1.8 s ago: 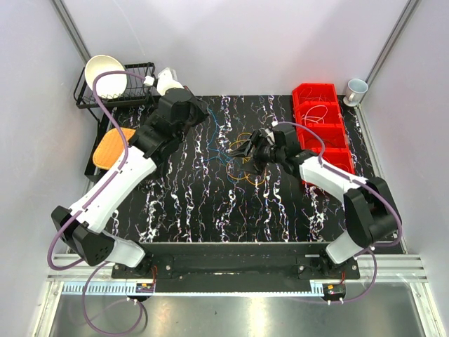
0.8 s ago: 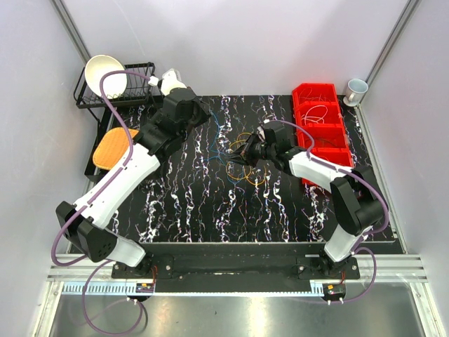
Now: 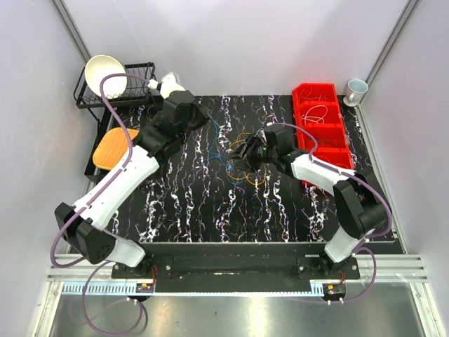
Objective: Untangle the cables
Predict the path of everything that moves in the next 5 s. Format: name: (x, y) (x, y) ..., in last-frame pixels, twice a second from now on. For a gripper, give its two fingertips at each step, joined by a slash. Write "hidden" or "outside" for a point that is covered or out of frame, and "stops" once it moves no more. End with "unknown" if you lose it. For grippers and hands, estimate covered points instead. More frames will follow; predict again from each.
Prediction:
thin blue cable: (223, 157) (223, 157) (222, 157) (221, 157) (220, 156) (220, 156) (220, 147) (222, 130) (223, 126) (253, 115) (281, 110)
robot's left gripper: (204, 109)/(204, 109) (202, 110)/(202, 110) (201, 112)/(201, 112) (201, 112)/(201, 112) (202, 112)/(202, 112) (202, 112)/(202, 112) (202, 116)/(202, 116) (176, 142)/(199, 130) (159, 163)/(183, 153) (144, 181)/(170, 175) (138, 189)/(164, 183)
robot's right gripper: (227, 157)/(233, 166) (231, 155)/(239, 163) (234, 147)/(242, 157) (231, 154)/(238, 164) (226, 157)/(233, 167) (226, 161)/(230, 167) (227, 164)/(227, 164) (225, 123)/(225, 123) (241, 95)/(241, 95) (272, 87)/(272, 87) (299, 74)/(299, 74)

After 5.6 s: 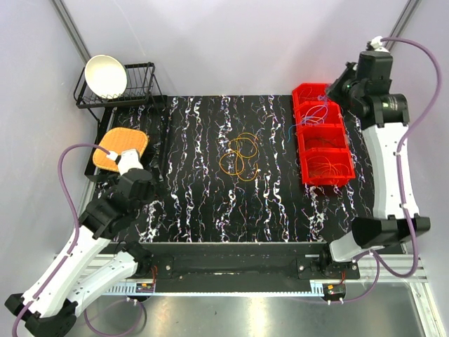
thin blue cable: (311, 118) (330, 133) (331, 146) (328, 161) (325, 165) stops
robot's left gripper: (135, 190)/(162, 184) (135, 190)/(162, 184) (137, 190)/(164, 185) (137, 190)/(164, 185) (137, 190)/(164, 186) (138, 190)/(165, 186) (138, 190)/(165, 186) (137, 190)/(164, 186) (137, 190)/(164, 186) (139, 191)/(166, 186) (169, 180)/(192, 178)
robot's right gripper: (329, 90)/(329, 90) (349, 97)/(349, 97) (355, 114)/(355, 114) (342, 140)/(342, 140) (337, 149)/(337, 149) (336, 153)/(336, 153) (328, 164)/(328, 164) (324, 162)/(325, 163) (321, 152)/(331, 159) (317, 136)/(328, 145) (302, 138)/(313, 146)

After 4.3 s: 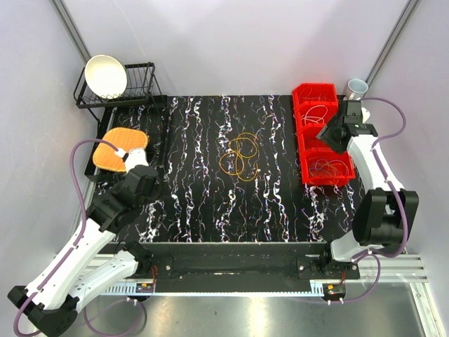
thin yellow cable: (241, 157) (241, 157) (241, 157) (241, 157) (241, 157) (241, 157) (243, 145) (248, 140) (249, 148) (245, 149) (240, 145)
robot's left gripper: (137, 190)/(164, 186) (155, 188)/(180, 185) (202, 165)/(221, 165) (225, 161)/(238, 161) (230, 167)/(239, 167) (237, 167)/(237, 167) (236, 140)/(236, 140) (243, 127)/(243, 127) (242, 130)/(242, 130) (232, 117)/(232, 117) (228, 113)/(228, 113)
robot's right gripper: (321, 139)/(332, 148) (307, 135)/(318, 144) (298, 144)/(310, 152) (296, 148)/(307, 156) (295, 147)/(306, 155) (295, 147)/(306, 155) (287, 147)/(298, 155) (275, 139)/(284, 146) (260, 144)/(268, 152) (251, 157)/(260, 164) (251, 162)/(261, 170)

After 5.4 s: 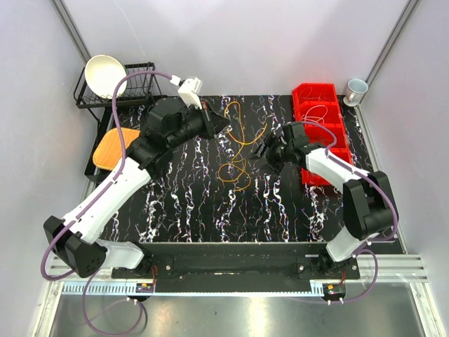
thin yellow cable: (240, 147) (240, 149) (240, 150) (235, 154) (253, 131) (275, 111) (302, 96) (325, 85) (333, 83) (337, 75) (334, 78)
robot's left gripper: (229, 120)/(229, 120) (229, 123)/(229, 123) (229, 124)/(229, 124) (215, 135)/(224, 137) (175, 157)/(200, 158) (151, 181)/(177, 180) (146, 185)/(172, 185) stops
robot's right gripper: (248, 158)/(259, 170) (241, 158)/(252, 171) (243, 162)/(244, 164) (242, 150)/(242, 150) (261, 89)/(261, 89) (304, 46)/(304, 46) (335, 32)/(335, 32) (359, 11)/(359, 11) (371, 9)/(371, 9) outside (362, 25)/(362, 25)

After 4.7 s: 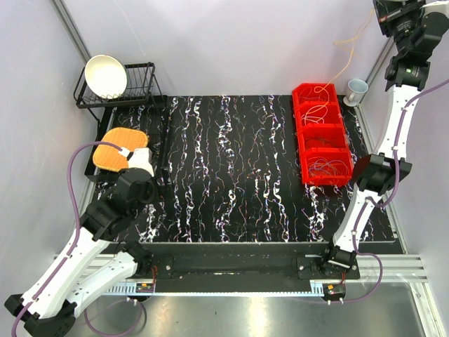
thin yellow cable: (337, 70) (332, 83) (327, 96) (323, 105) (319, 110) (318, 111) (317, 114) stops
robot's right gripper: outside (352, 50)/(352, 50) (356, 47)/(356, 47) (351, 53)/(351, 53) (343, 65)/(343, 65) (342, 64)/(342, 64) (340, 70)/(340, 70) (339, 70)/(339, 70) (341, 74)/(341, 74) (350, 70)/(350, 70) (355, 84)/(355, 84)

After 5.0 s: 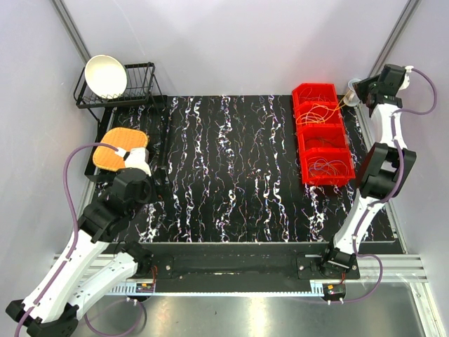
robot's right gripper: (355, 84)/(355, 84) (349, 85)/(349, 85) (332, 91)/(332, 91) (342, 77)/(342, 77) (335, 94)/(335, 94) (321, 104)/(321, 104) (323, 108)/(323, 108) (317, 104)/(327, 107) (303, 101)/(318, 105) (294, 104)/(309, 107) (294, 115)/(304, 116)

